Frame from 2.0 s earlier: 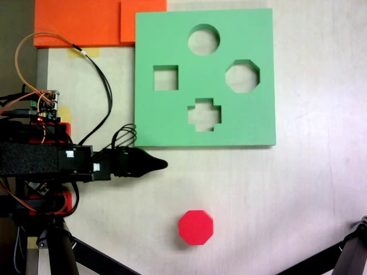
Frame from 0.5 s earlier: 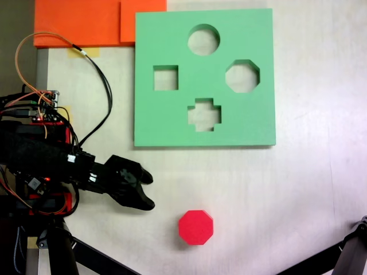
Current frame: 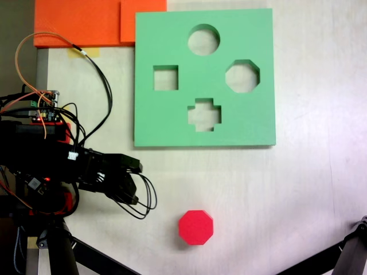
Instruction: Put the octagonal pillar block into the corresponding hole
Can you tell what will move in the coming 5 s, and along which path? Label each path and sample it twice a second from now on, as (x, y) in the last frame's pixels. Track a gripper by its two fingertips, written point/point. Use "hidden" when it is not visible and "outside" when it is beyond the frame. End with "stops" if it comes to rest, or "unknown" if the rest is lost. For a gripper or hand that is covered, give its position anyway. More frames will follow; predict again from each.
red octagonal block: (196, 227) (196, 227) (196, 227) (196, 227) (196, 227) (197, 226) (190, 228) (188, 185) (188, 142) (208, 112) (227, 88)
gripper: (140, 193)/(121, 172) (158, 221)/(128, 178) (196, 242)/(159, 190) (208, 248)/(172, 197) (208, 250)/(173, 201) (197, 237)/(173, 203) (186, 234)/(164, 201) (180, 217)/(155, 182) (188, 151)/(153, 129) (218, 124)/(184, 104) (240, 98)/(206, 80)

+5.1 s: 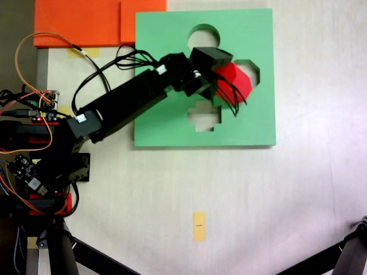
red octagonal block: (231, 83) (238, 76) (240, 74) (240, 72) stops
gripper: (243, 94)/(209, 76) (249, 87)/(215, 70) (251, 84)/(216, 69) (249, 81)/(215, 67) (250, 81)/(215, 68) (254, 81)/(220, 67) (263, 80)/(228, 67) (258, 75)/(221, 65) (249, 76)/(213, 67) (250, 77)/(214, 69) (255, 83)/(220, 73)

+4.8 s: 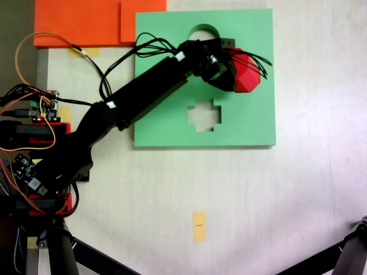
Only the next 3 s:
gripper: (253, 82)/(217, 73) (265, 86)/(229, 75) (274, 90)/(215, 72) (218, 111)/(166, 104) (172, 154)/(137, 148) (167, 161)/(143, 161) (164, 162)/(140, 162)

